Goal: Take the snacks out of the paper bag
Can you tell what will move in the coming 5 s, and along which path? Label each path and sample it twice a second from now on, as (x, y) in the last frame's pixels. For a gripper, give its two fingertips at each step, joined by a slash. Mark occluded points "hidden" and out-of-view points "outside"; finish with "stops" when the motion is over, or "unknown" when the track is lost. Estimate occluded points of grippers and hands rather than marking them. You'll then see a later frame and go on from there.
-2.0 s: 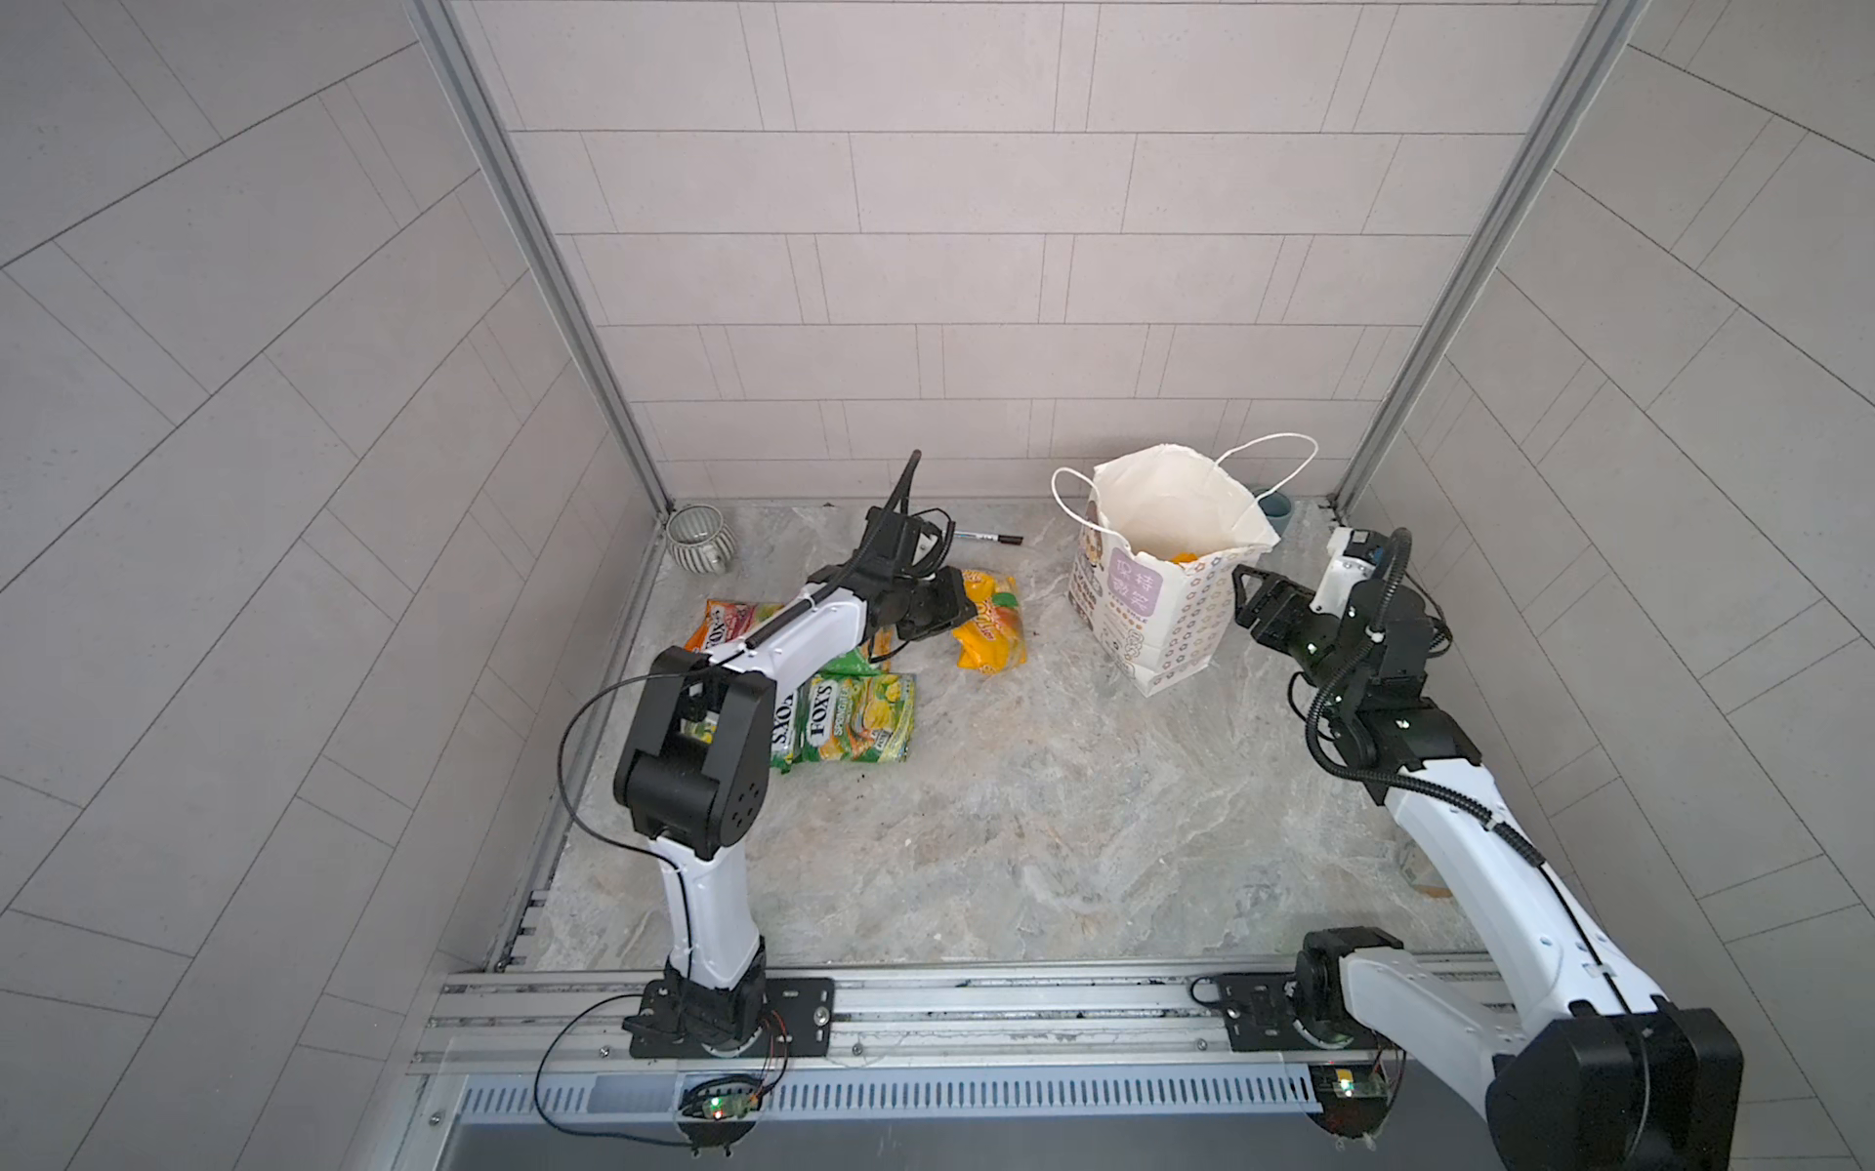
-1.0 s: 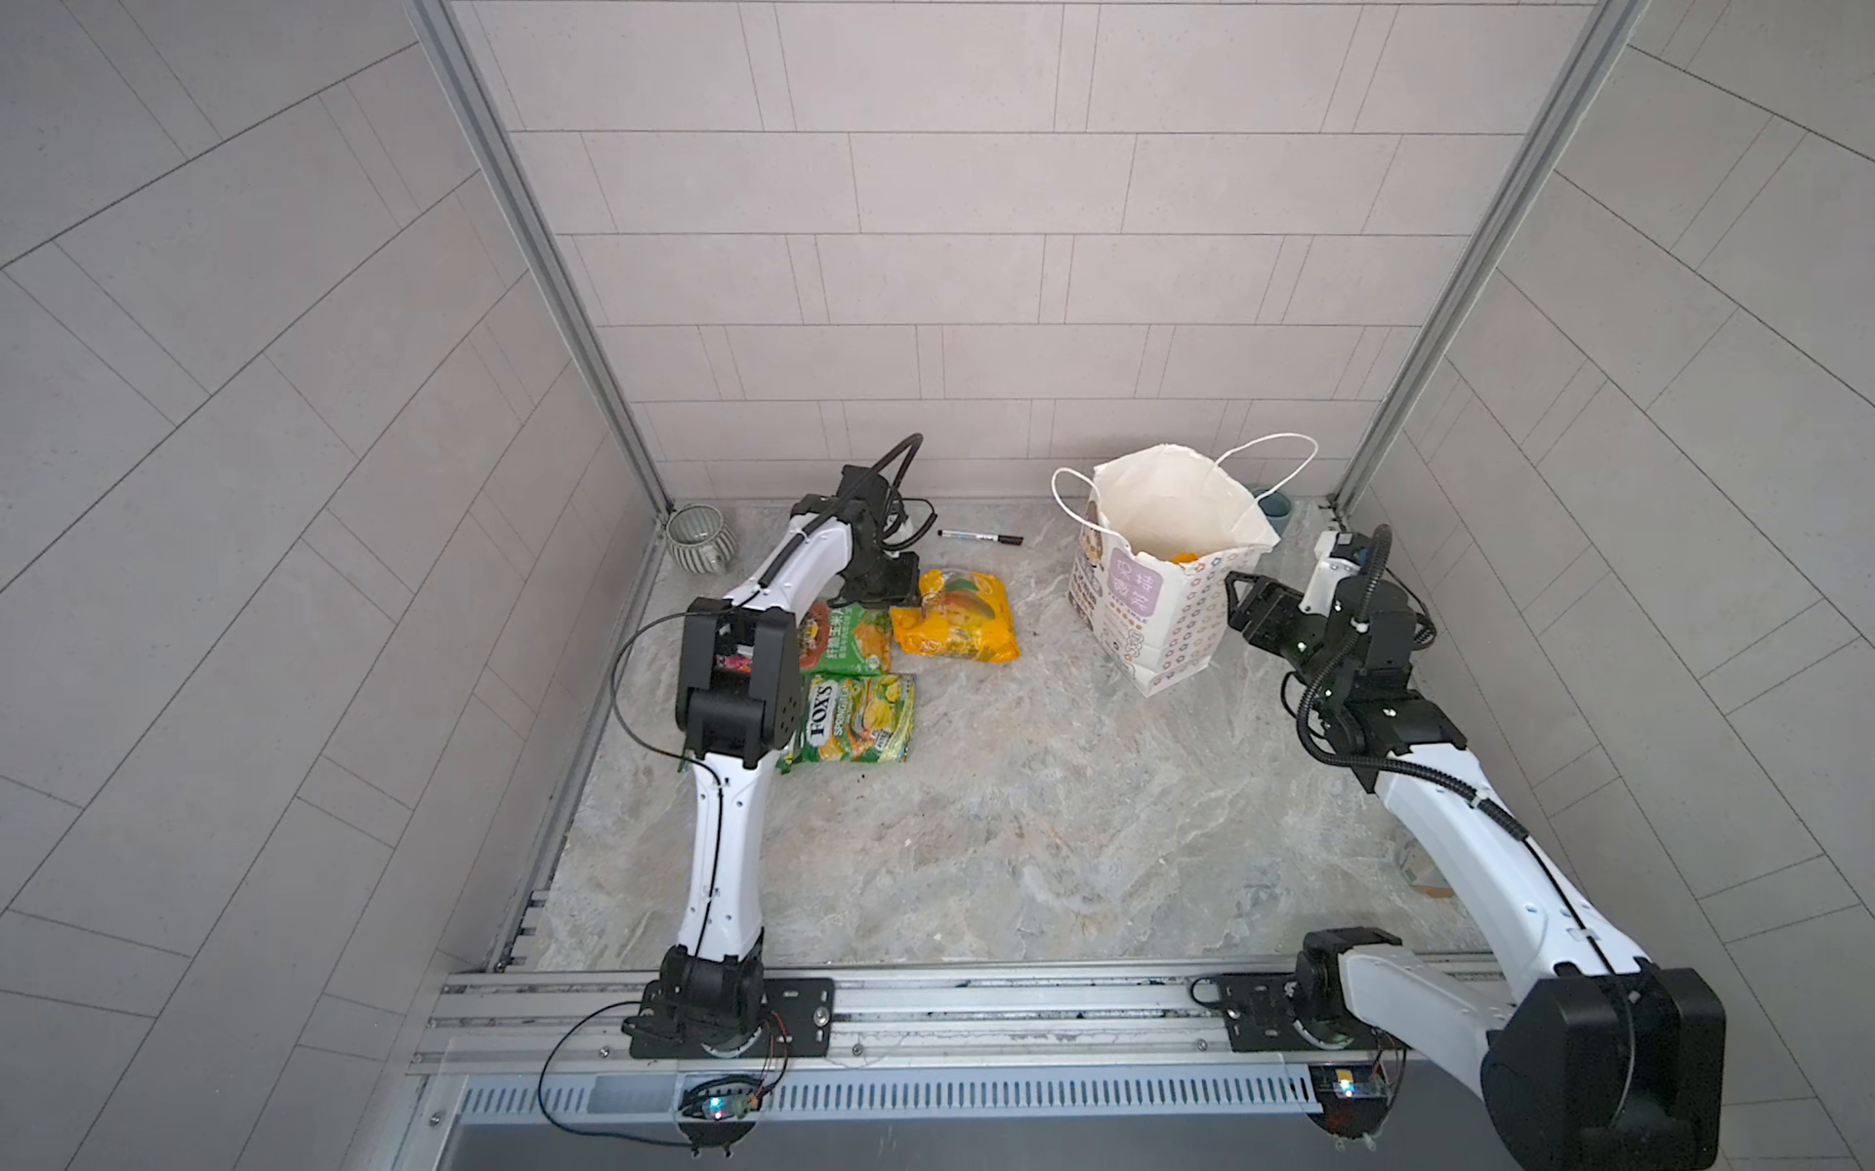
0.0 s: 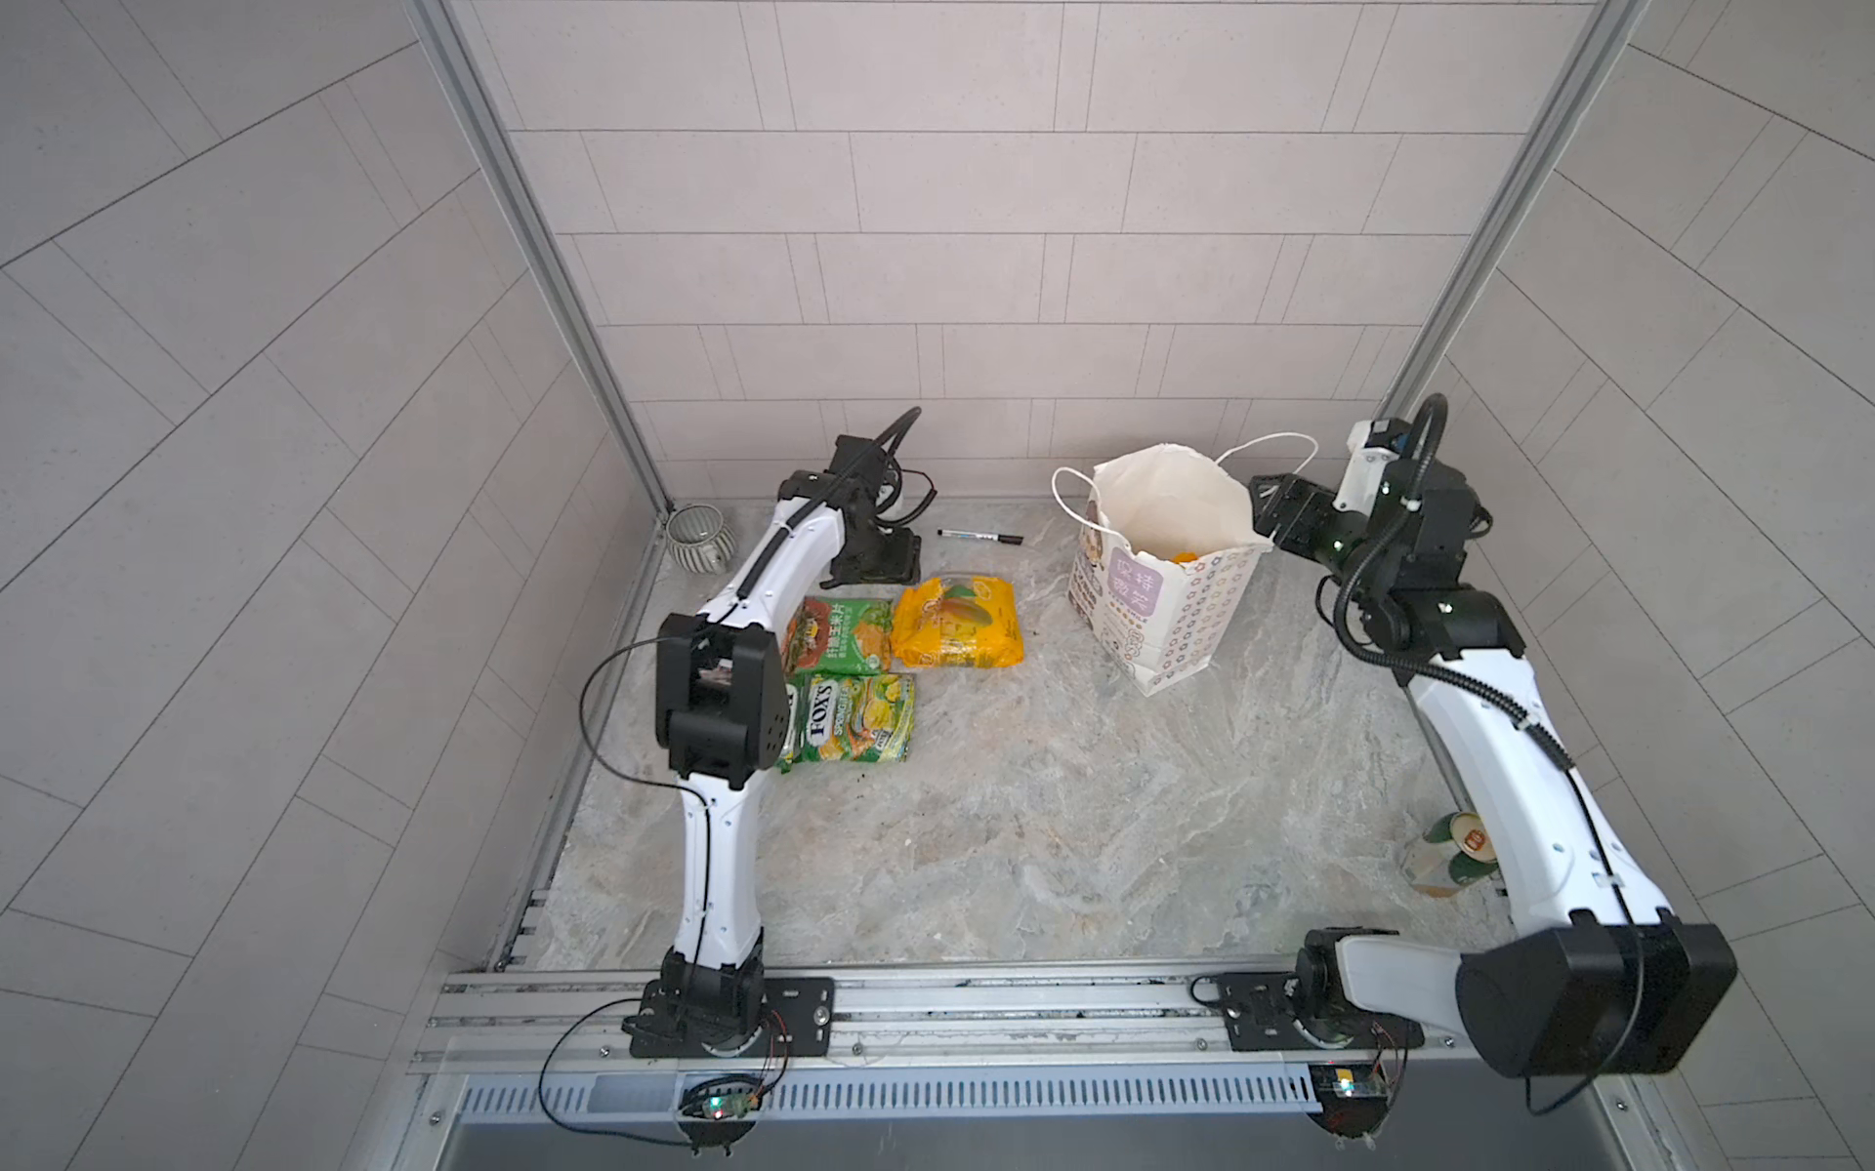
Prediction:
white paper bag: (1166, 568) (1166, 568) (1162, 564) (1157, 552) (1145, 554) (1121, 603) (1094, 651) (1093, 656) (1098, 639) (1121, 613) (1107, 629)
yellow snack pouch: (1178, 585) (1178, 585) (1176, 584) (1178, 574) (1176, 578) (1150, 622) (1122, 669) (1123, 682) (1132, 673) (1152, 640) (1148, 647)
left gripper: (894, 577)/(917, 577) (933, 545)/(934, 574) (944, 539)/(940, 574) (957, 547)/(949, 586) (981, 589)/(970, 630) (1038, 622)/(1020, 666) (1087, 644)/(1063, 691) (1106, 663)/(1079, 706) (1094, 635)/(1068, 682) (1070, 633)/(1044, 684) (1060, 647)/(1034, 700)
right gripper: (1254, 480)/(1257, 527) (1237, 483)/(1240, 520) (1224, 489)/(1228, 514) (1212, 472)/(1218, 488) (1183, 505)/(1189, 515) (1150, 547)/(1156, 556) (1131, 578)/(1137, 587) (1141, 577)/(1147, 585) (1150, 560)/(1156, 569) (1172, 534)/(1178, 543) (1140, 565)/(1145, 574)

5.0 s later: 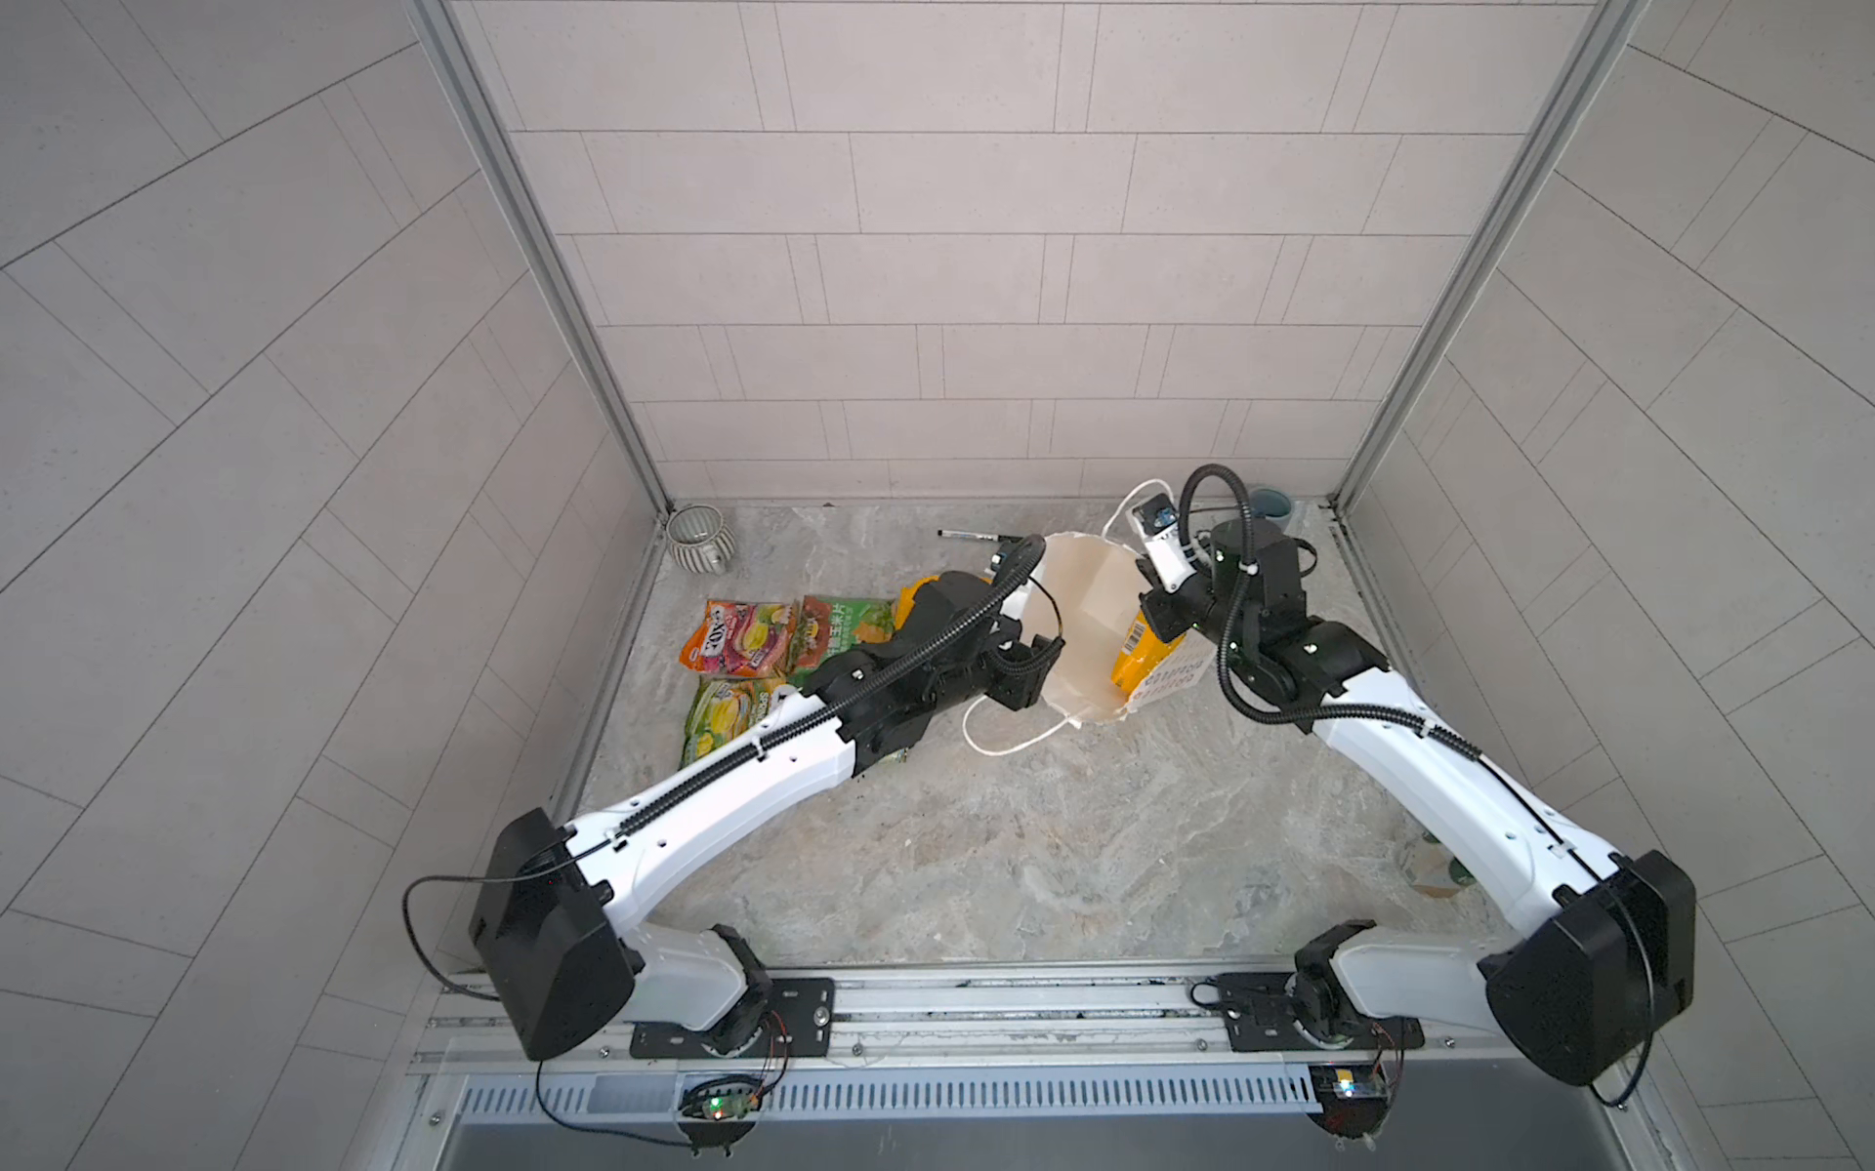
left gripper: (1060, 647)/(1034, 700) (1094, 662)/(1066, 708) (1123, 661)/(1097, 708) (1139, 657)/(1115, 702) (1148, 651)/(1124, 695) (1148, 647)/(1128, 689) (1133, 660)/(1120, 688) (1117, 674)/(1107, 695) (1111, 676)/(1102, 692) stops

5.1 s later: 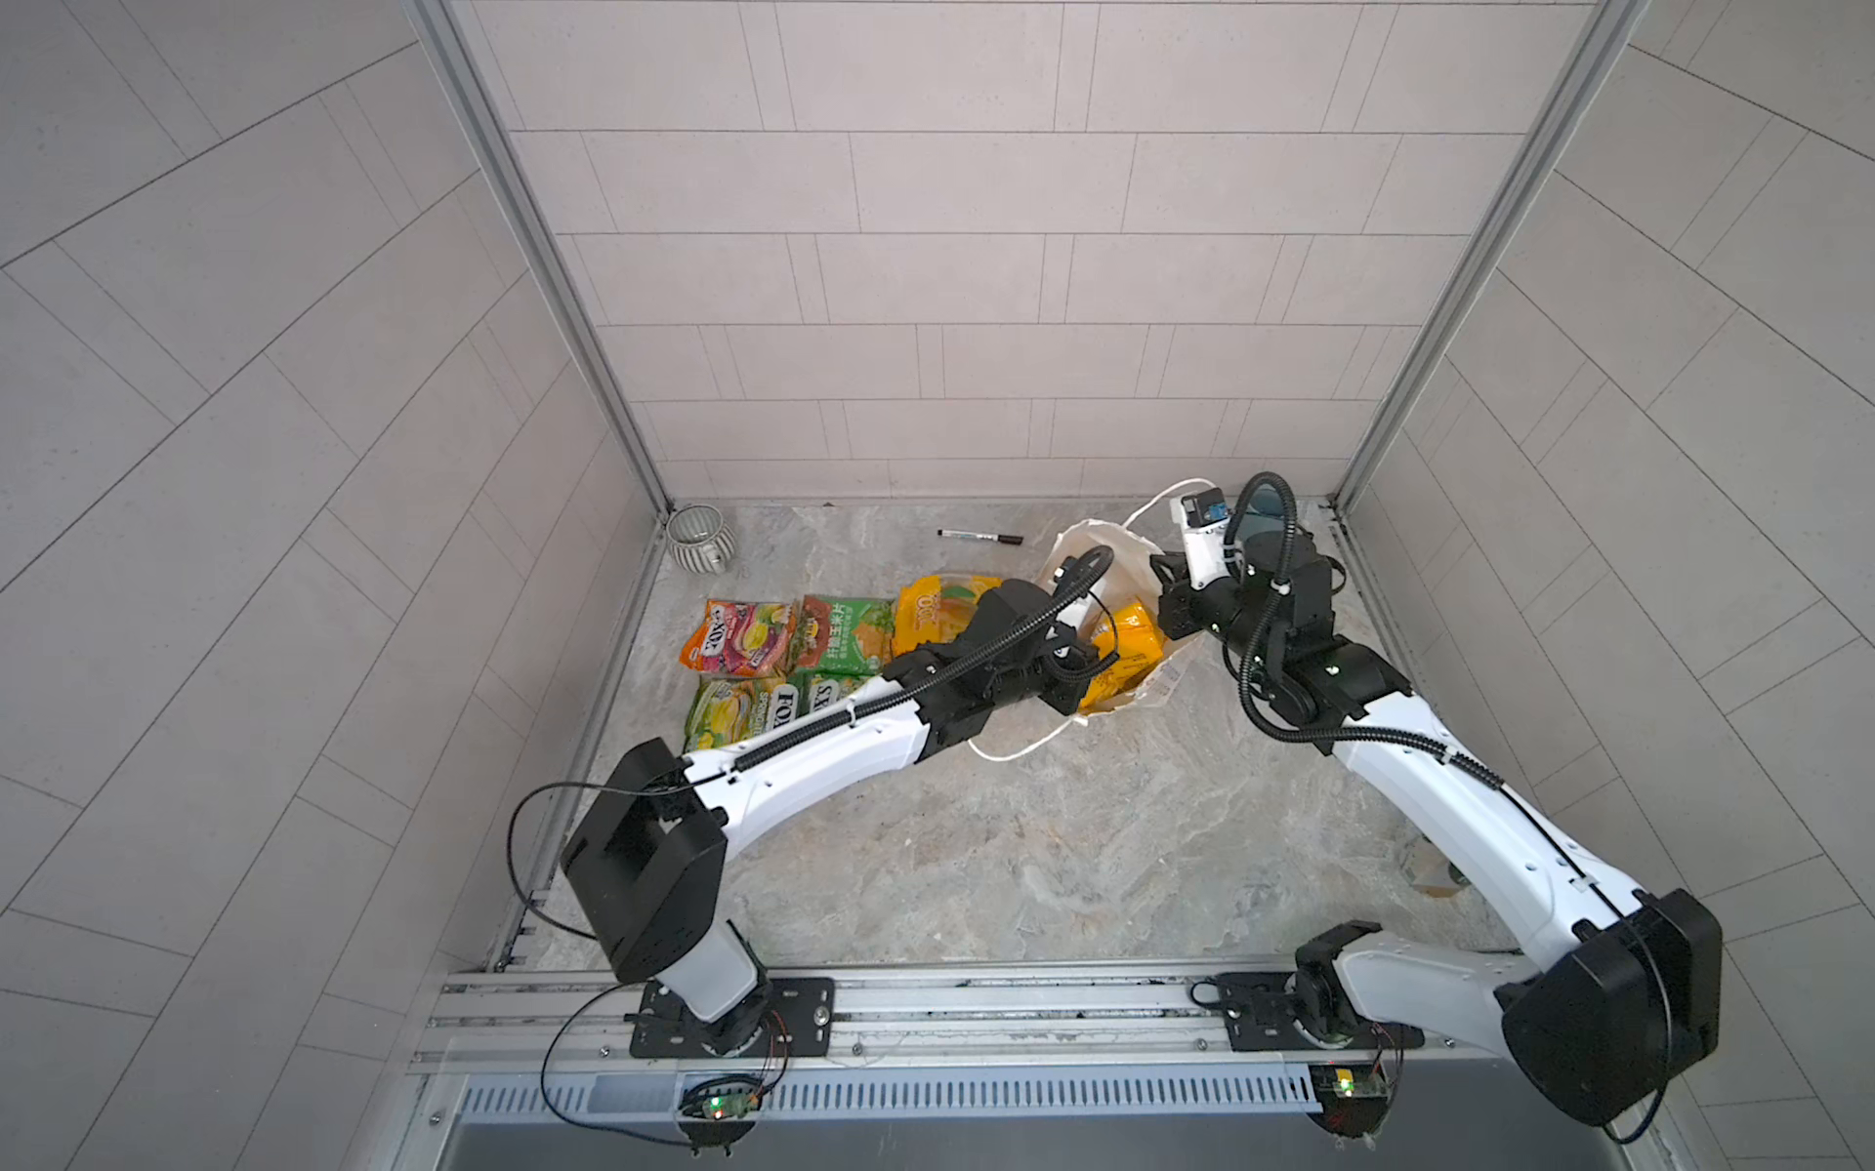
white paper bag: (1119, 624) (1131, 609) (1157, 594) (1173, 591) (1178, 588) (1180, 579) (1176, 579) stops
yellow snack pouch: (1119, 656) (1125, 635) (1140, 612) (1148, 569) (1128, 545) (1049, 570) (953, 635) (919, 667) stops
left gripper: (1105, 665)/(1099, 676) (1110, 644)/(1105, 656) (1122, 621)/(1116, 632) (1118, 577)/(1113, 589) (1099, 542)/(1093, 556) (1022, 565)/(1016, 579) (937, 622)/(938, 635) (925, 648)/(930, 659) (942, 641)/(947, 653) stops
right gripper: (1151, 559)/(1157, 568) (1166, 553)/(1172, 562) (1195, 545)/(1201, 553) (1207, 542)/(1213, 550) (1216, 542)/(1222, 550) (1225, 532)/(1231, 541) (1232, 530)/(1238, 539) (1233, 532)/(1239, 541) (1227, 533)/(1233, 544) (1241, 527)/(1244, 548) (1264, 519)/(1263, 554)

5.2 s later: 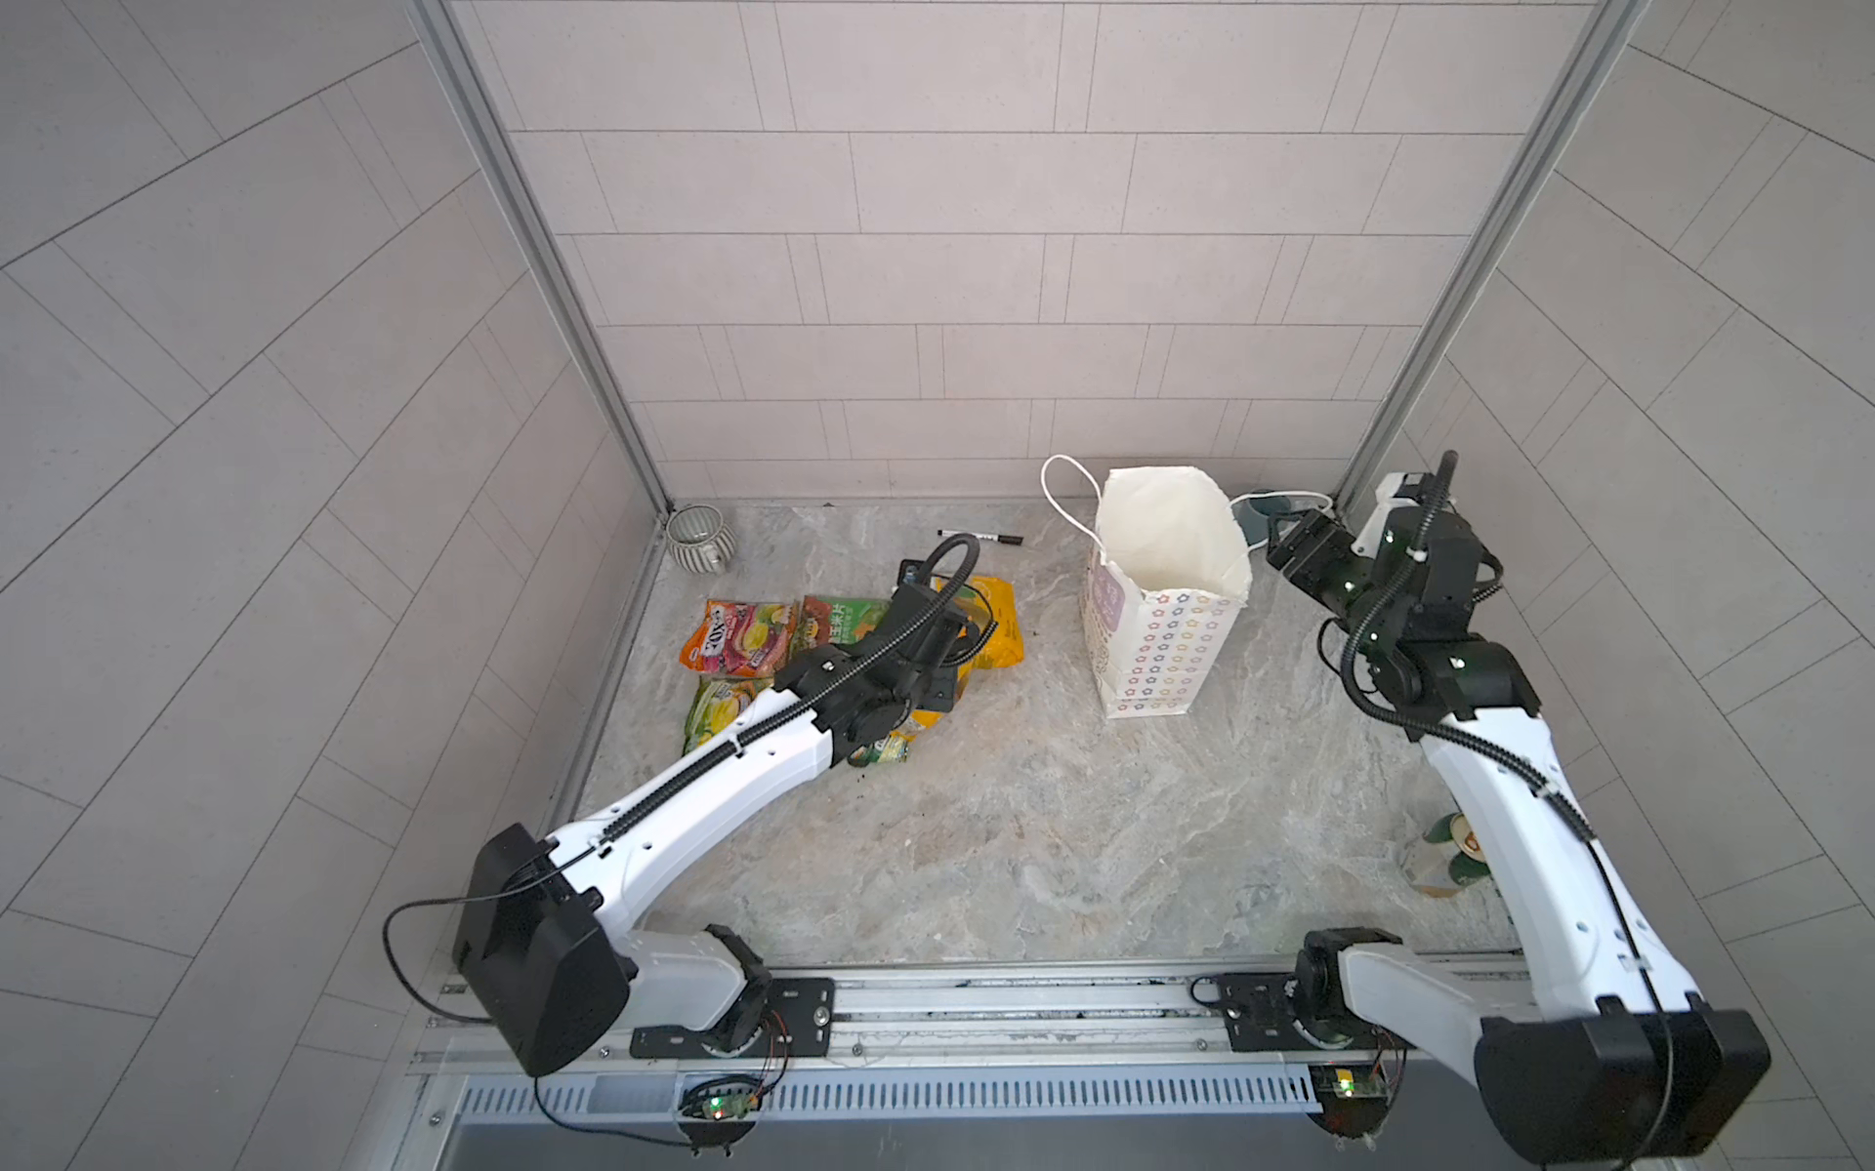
yellow snack pouch: (934, 662) (949, 688) (971, 713) (1018, 748) (1028, 753) (1028, 751) (1015, 742) (995, 731) (982, 725) stops
left gripper: (955, 632)/(961, 644) (990, 659)/(996, 670) (1013, 664)/(1018, 676) (1047, 697)/(1065, 704) (1070, 747)/(1085, 758) (1089, 781)/(1100, 794) (1081, 774)/(1093, 786) (1058, 751)/(1070, 763) (1041, 761)/(1053, 772) (1031, 786)/(1043, 798) (1021, 776)/(1033, 788)
right gripper: (1274, 515)/(1271, 556) (1233, 612)/(1228, 667) (1255, 621)/(1239, 684) (1279, 625)/(1256, 692) (1287, 630)/(1262, 698) stops

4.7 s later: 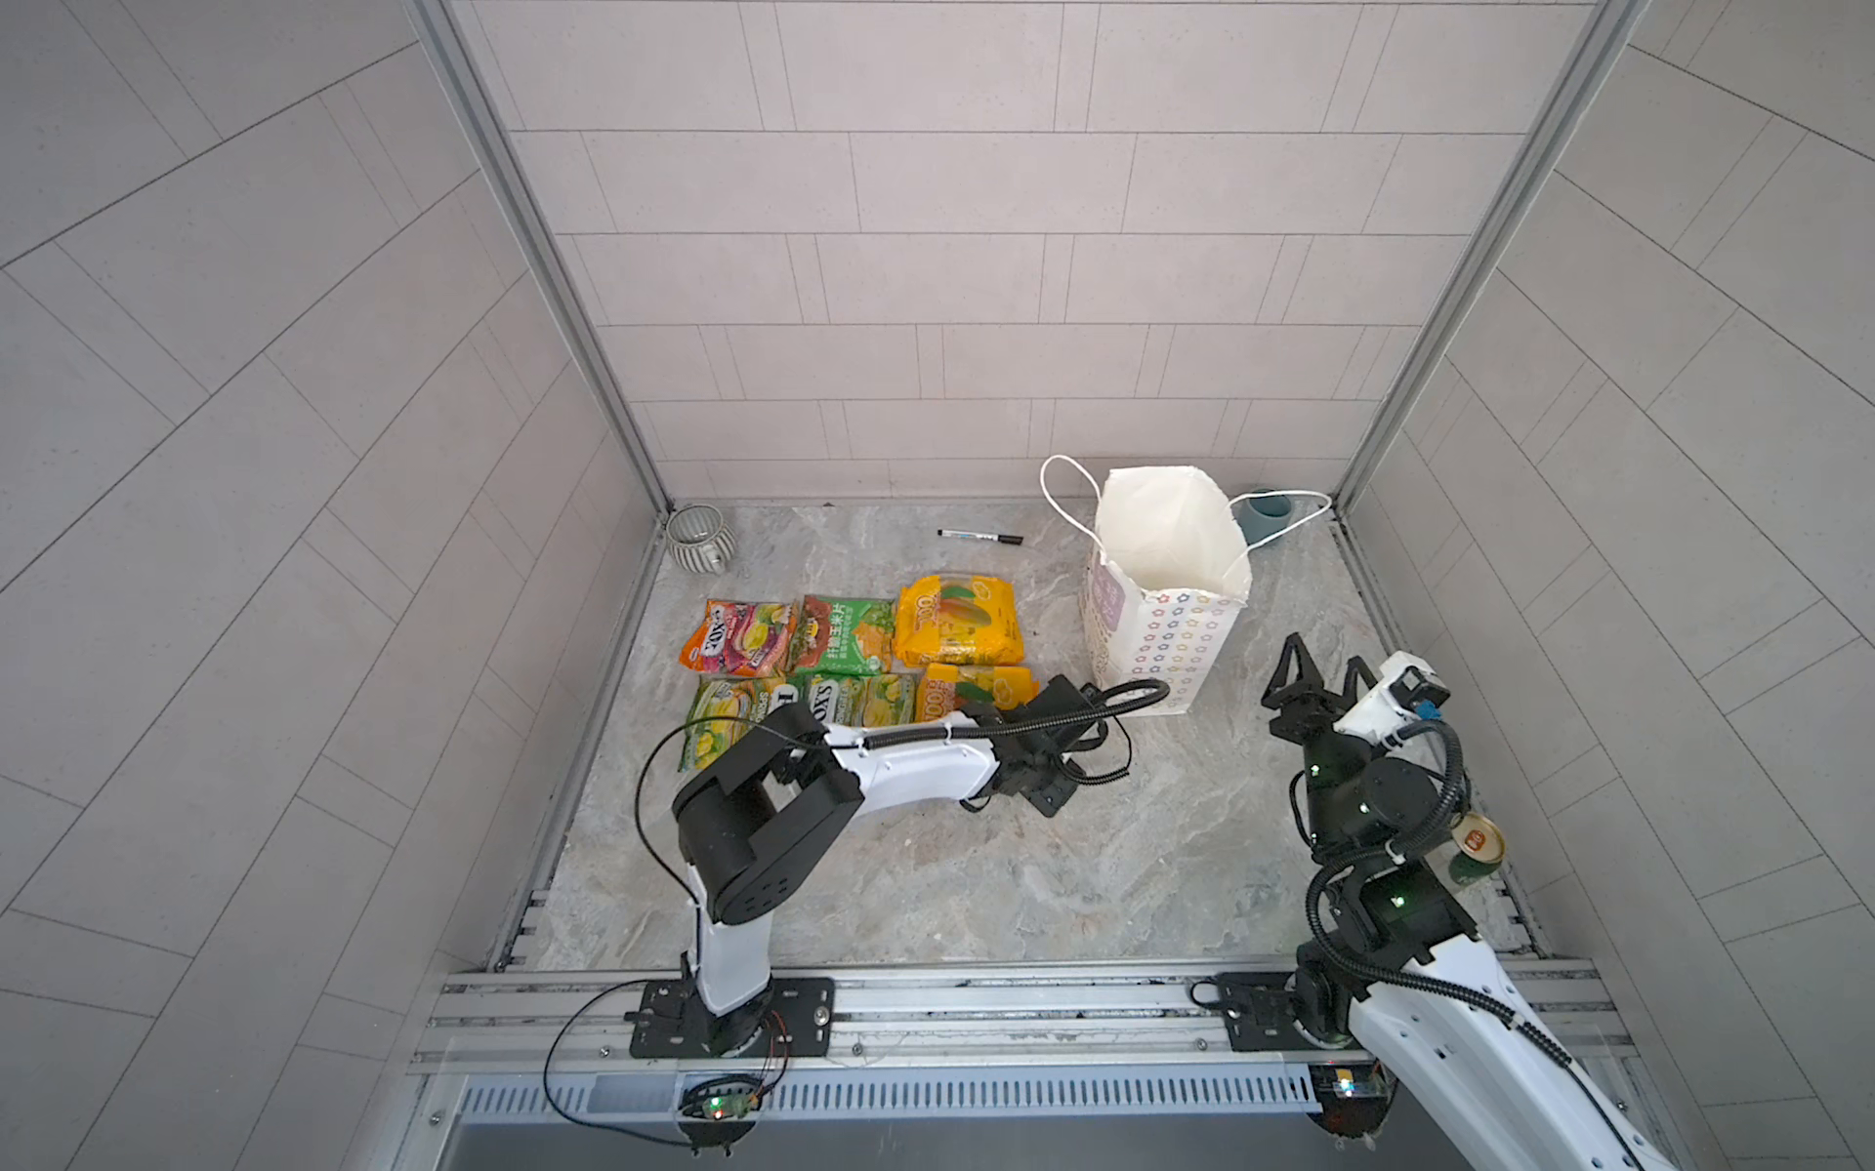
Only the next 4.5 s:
left gripper: (1028, 782)/(1040, 793) (1017, 772)/(1029, 784) (1019, 741)/(1031, 752) (905, 673)/(964, 700) (663, 711)/(736, 700) (674, 711)/(756, 706) (694, 694)/(773, 688) (697, 688)/(785, 682) (699, 683)/(796, 677) (700, 679)/(803, 673)
right gripper: (1292, 632)/(1266, 703) (1292, 632)/(1263, 703) (1292, 632)/(1263, 703) (1260, 632)/(1236, 697) (1242, 667)/(1324, 685) (1207, 708)/(1318, 700) (1216, 685)/(1321, 682) (1214, 673)/(1320, 672) (1211, 660)/(1319, 662) (1210, 653)/(1318, 656)

